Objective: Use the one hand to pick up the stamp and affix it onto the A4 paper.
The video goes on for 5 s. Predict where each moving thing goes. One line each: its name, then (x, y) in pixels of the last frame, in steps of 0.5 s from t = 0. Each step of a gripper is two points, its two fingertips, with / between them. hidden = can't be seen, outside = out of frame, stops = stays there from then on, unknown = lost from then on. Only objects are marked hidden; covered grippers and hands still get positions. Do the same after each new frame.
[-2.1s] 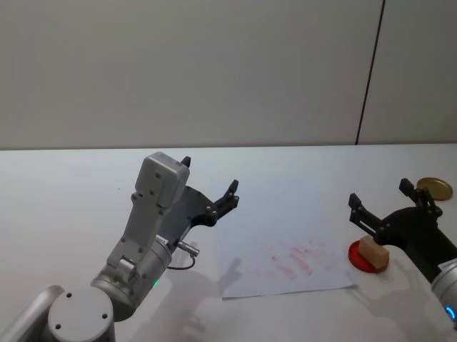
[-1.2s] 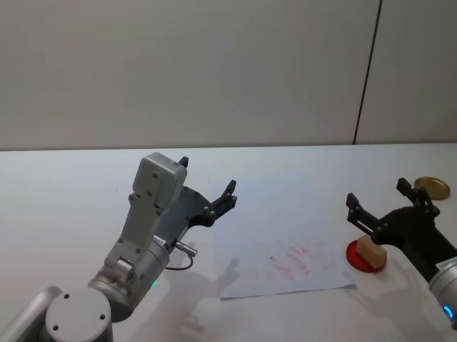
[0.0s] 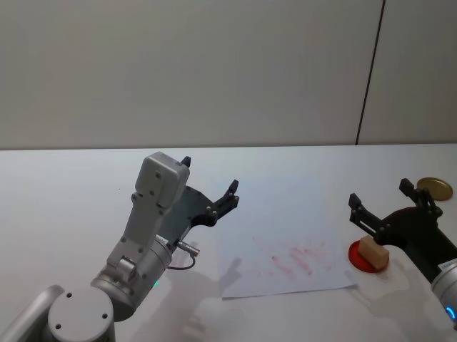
round red ink pad: (368, 256) (368, 256) (368, 256) (368, 256) (368, 256) (368, 256) (368, 256) (368, 256) (370, 257) (374, 257) (379, 258)
robot's right gripper: (351, 201)/(398, 185) (351, 201)/(398, 185) (351, 201)/(398, 185) (352, 200)/(399, 185) (359, 200)/(403, 187) (354, 208)/(397, 197) (352, 223)/(395, 213) (347, 240)/(387, 230) (346, 245)/(369, 237) (358, 246)/(367, 242) (368, 250)/(377, 247)

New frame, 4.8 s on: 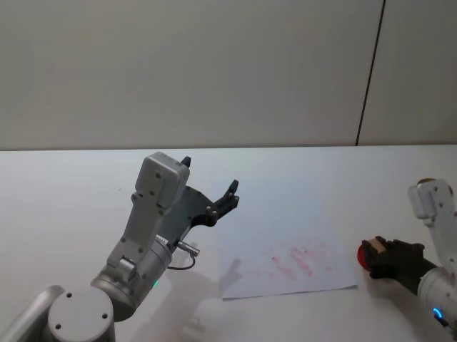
wooden block stamp: (377, 252) (382, 255) (380, 242) (375, 218) (345, 204) (312, 224) (301, 238) (301, 243) (305, 245) (310, 239) (308, 217)
round red ink pad: (377, 257) (383, 260) (384, 258) (384, 254) (383, 253) hidden (386, 253) stops
robot's right gripper: (365, 248)/(374, 245) (370, 254)/(379, 251) (371, 248)/(381, 245) (364, 210)/(374, 206) (329, 200)/(338, 194) (297, 221)/(305, 215) (283, 233)/(291, 227) (283, 239)/(291, 233) (292, 237)/(300, 233) (296, 235)/(304, 231) (292, 203)/(300, 198)

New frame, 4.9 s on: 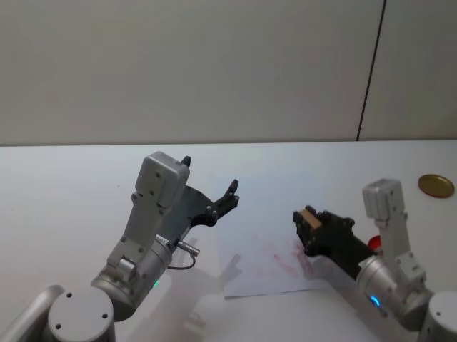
wooden block stamp: (310, 225) (303, 182) (304, 195) (306, 210) (306, 233) (305, 241) (305, 249) (308, 249) (311, 246) (328, 224) (345, 203)
robot's right gripper: (294, 213)/(302, 209) (288, 172)/(297, 167) (293, 178)/(302, 175) (294, 206)/(302, 203) (291, 231)/(299, 227) (290, 243)/(298, 239) (293, 249)/(301, 245) (296, 250)/(304, 247) (298, 242)/(306, 238) (304, 192)/(313, 188) (328, 181)/(338, 178)

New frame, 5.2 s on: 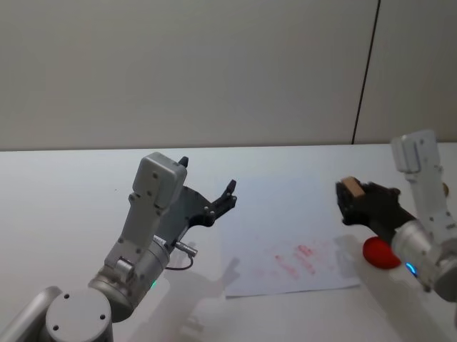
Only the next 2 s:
wooden block stamp: (352, 194) (375, 222) (395, 245) (396, 248) (397, 249)
robot's right gripper: (343, 191)/(353, 187) (373, 224)/(383, 222) (381, 238)/(391, 236) (371, 230)/(401, 222) (372, 209)/(418, 194)

